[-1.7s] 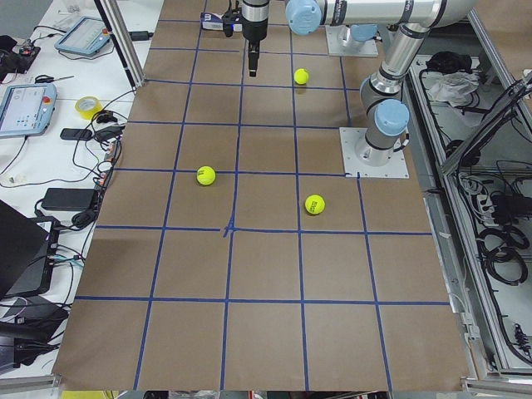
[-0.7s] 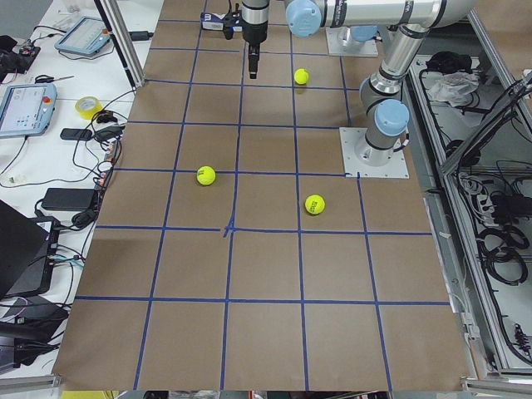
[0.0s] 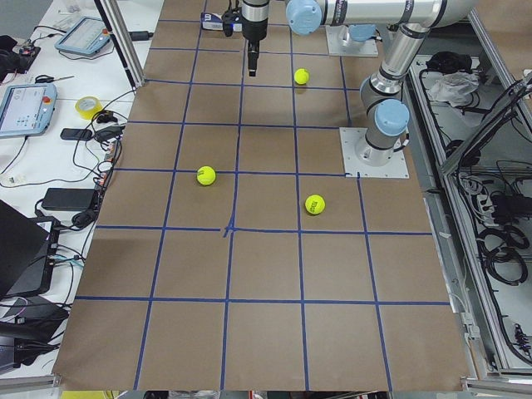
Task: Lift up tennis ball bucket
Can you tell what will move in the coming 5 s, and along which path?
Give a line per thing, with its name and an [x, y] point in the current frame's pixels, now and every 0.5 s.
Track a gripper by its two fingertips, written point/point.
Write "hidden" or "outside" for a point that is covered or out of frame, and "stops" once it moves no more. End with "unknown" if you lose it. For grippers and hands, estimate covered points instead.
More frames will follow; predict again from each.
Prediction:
white and blue tennis ball can: [223, 22] [223, 22] [223, 22] [223, 22] [223, 22] [223, 22] [223, 22] [222, 22] [221, 20] [222, 27] [224, 39]
robot's right gripper: outside outside [220, 15]/[223, 5] [218, 25]/[221, 16] [220, 31]/[223, 22] [220, 32]/[223, 23] [220, 33]/[223, 24] [221, 33]/[223, 24] [220, 31]/[222, 25] [220, 31]/[219, 25] [225, 47]/[219, 41]

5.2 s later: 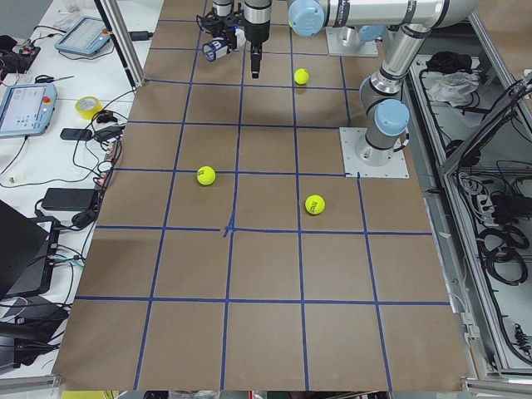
white and blue tennis ball can: [224, 45] [230, 65] [235, 81] [238, 89] [240, 94] stops
robot's right gripper: [229, 57]/[221, 51] [235, 71]/[224, 68] [241, 86]/[229, 85] [243, 94]/[231, 94] [245, 98]/[233, 97] [247, 101]/[234, 100] [251, 100]/[232, 99] [250, 99]/[231, 97] [249, 89]/[230, 87] [247, 69]/[228, 67] [243, 47]/[225, 42]

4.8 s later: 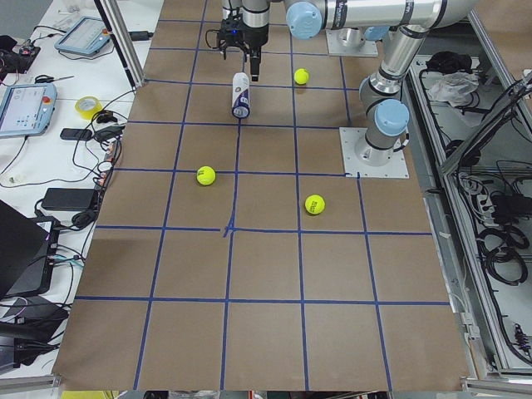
white and blue tennis ball can: [241, 95] [241, 95] [241, 95] [241, 95] [241, 95] [241, 95] [241, 94] [241, 92] [235, 92] [230, 93] [225, 94]
robot's left gripper: [254, 84]/[255, 67] [247, 92]/[248, 72] [237, 98]/[238, 76] [235, 105]/[237, 84] [236, 111]/[238, 91] [238, 111]/[239, 90] [241, 110]/[241, 90] [241, 102]/[241, 96] [239, 100]/[239, 99] [230, 95]/[230, 95] [220, 88]/[220, 88]
robot's right gripper: [244, 54]/[226, 51] [243, 24]/[226, 18] outside outside outside outside stops

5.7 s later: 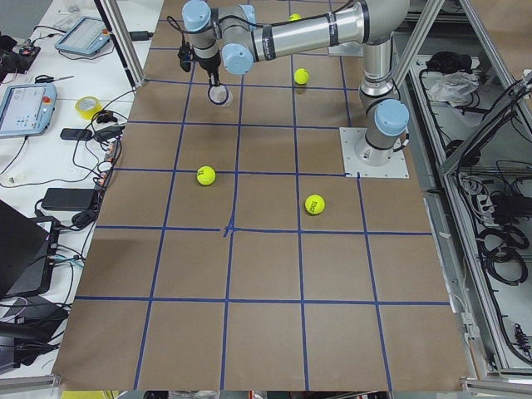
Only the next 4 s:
white and blue tennis ball can: [220, 96] [215, 95] [210, 95] [208, 93] [209, 91] [211, 88] stops
robot's left gripper: [218, 86]/[218, 86] [215, 79]/[215, 79] [209, 75]/[209, 75] [206, 75]/[206, 75] [208, 73]/[209, 72] [206, 64]/[215, 57] [208, 56]/[217, 46] [211, 58]/[216, 43] [219, 66]/[222, 49]

